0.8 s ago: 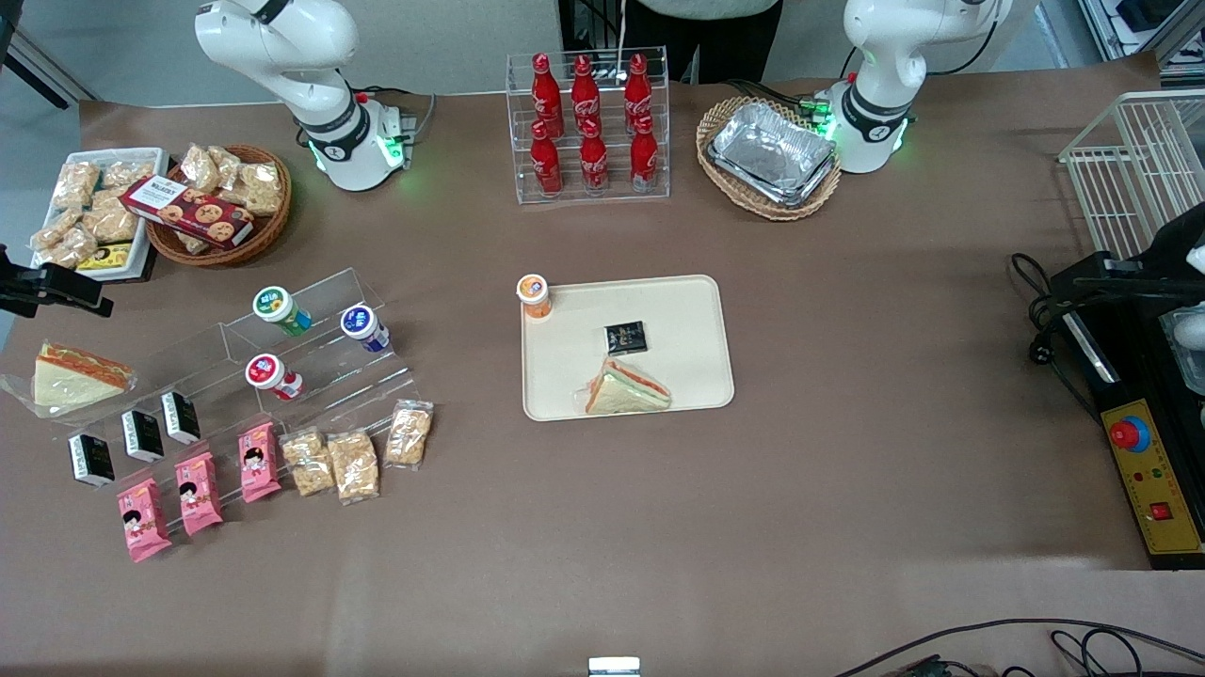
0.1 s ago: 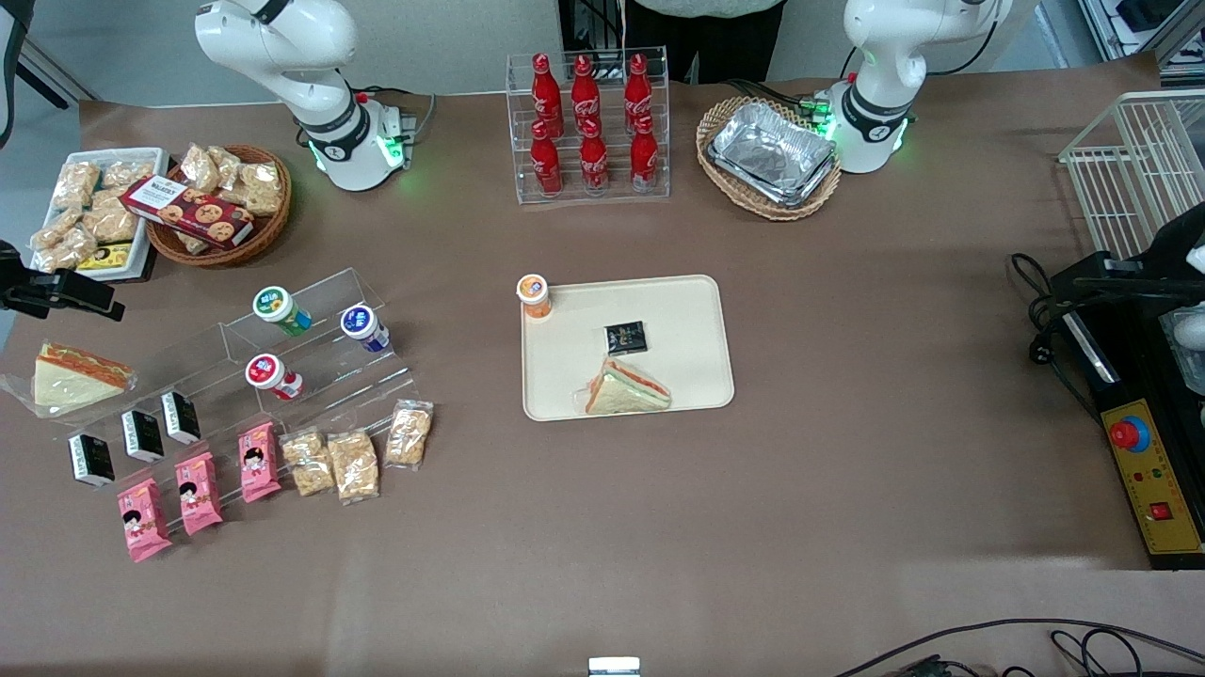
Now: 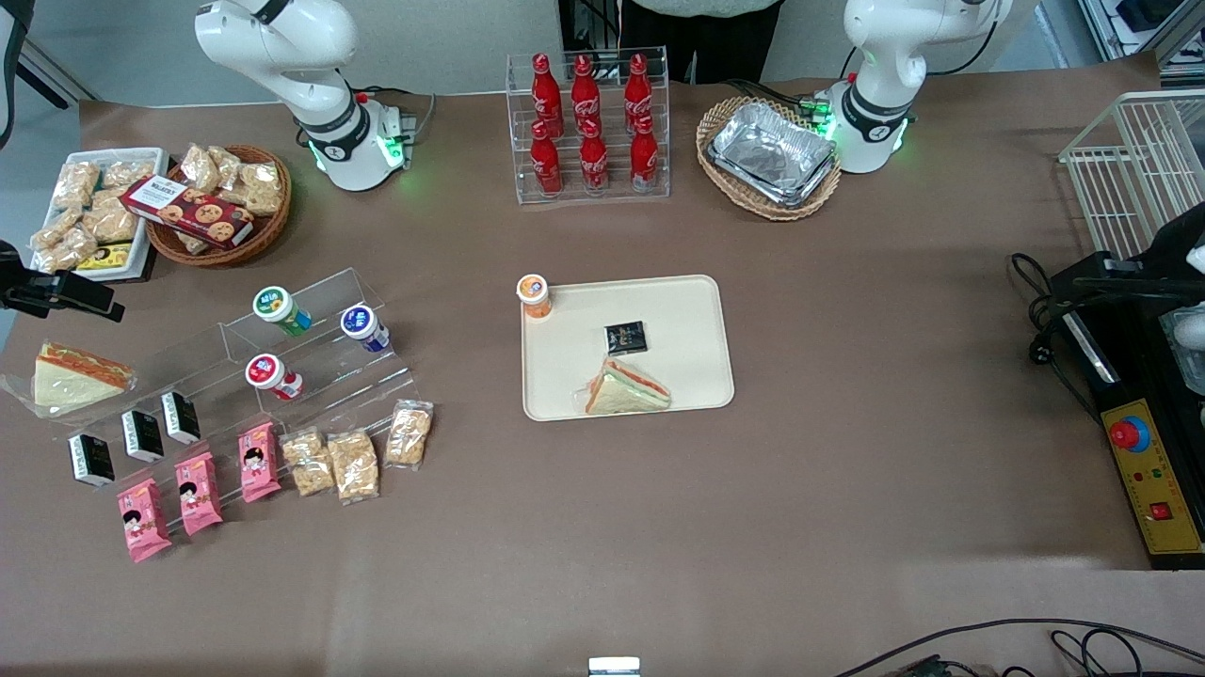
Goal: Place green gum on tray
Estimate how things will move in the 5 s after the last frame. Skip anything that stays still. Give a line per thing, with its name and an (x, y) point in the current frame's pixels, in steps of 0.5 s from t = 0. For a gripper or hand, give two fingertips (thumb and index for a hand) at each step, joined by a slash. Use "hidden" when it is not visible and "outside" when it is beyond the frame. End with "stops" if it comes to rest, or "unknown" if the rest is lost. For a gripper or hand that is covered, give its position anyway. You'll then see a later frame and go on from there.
green gum bottle: (281, 308) (281, 308) (281, 308) (281, 308) (281, 308) (281, 308) (283, 308) (287, 306) (270, 289) (238, 245) (371, 238)
human hand on the right: outside outside outside outside (804, 13)/(813, 21) (763, 16)/(772, 24) (732, 13)/(740, 19) (758, 8)/(764, 13) outside outside outside
gripper: (53, 311)/(120, 314) (70, 311)/(137, 318) (111, 283)/(175, 287) (174, 238)/(236, 241) (220, 277)/(275, 279) (236, 306)/(287, 308) (251, 318)/(294, 321) (271, 312)/(301, 315) (250, 293)/(281, 296) (191, 246)/(227, 247) (357, 224)/(395, 231)

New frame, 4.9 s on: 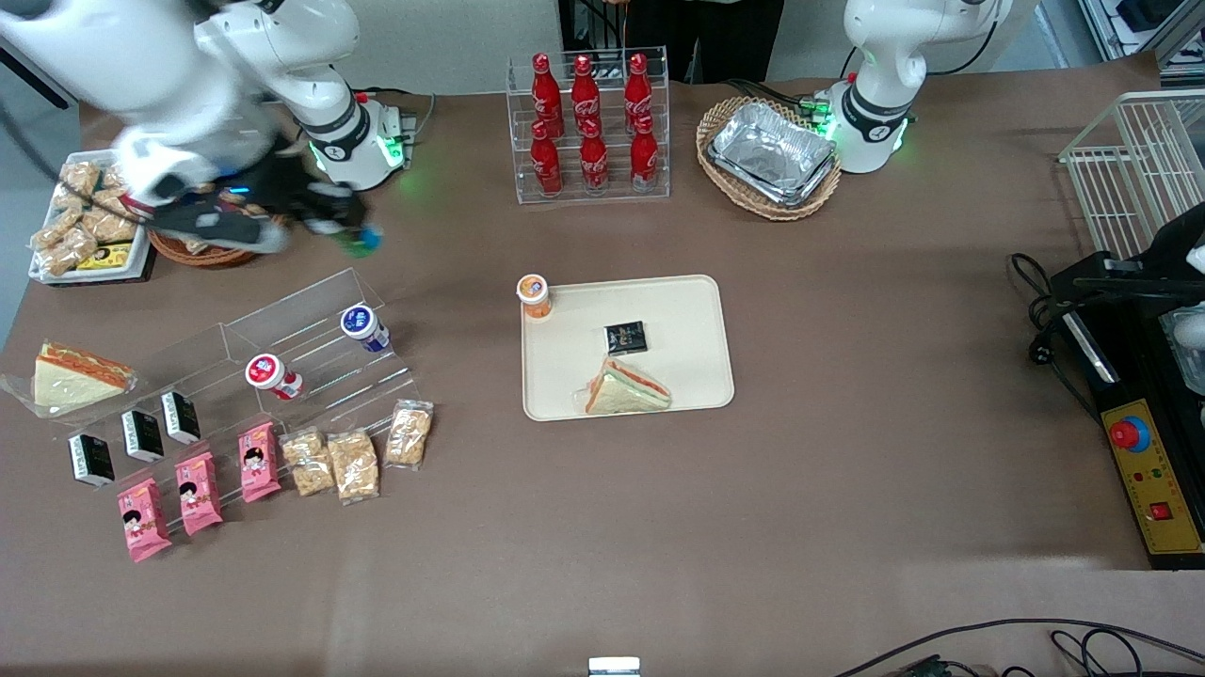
green gum bottle: (350, 231) (457, 266) (559, 299) (566, 312) (570, 322) stops
human hand on the right: outside outside (778, 9)/(785, 17) outside outside (717, 15)/(725, 23) outside (716, 8)/(723, 13) outside outside outside
gripper: (322, 228)/(360, 234) (449, 252)/(485, 260) (541, 295)/(572, 303) (558, 316)/(586, 324) (555, 321)/(582, 329) (556, 323)/(583, 331) (553, 325)/(586, 336) (548, 322)/(591, 337) (513, 328)/(562, 342) (305, 322)/(366, 332) (122, 313)/(185, 313)

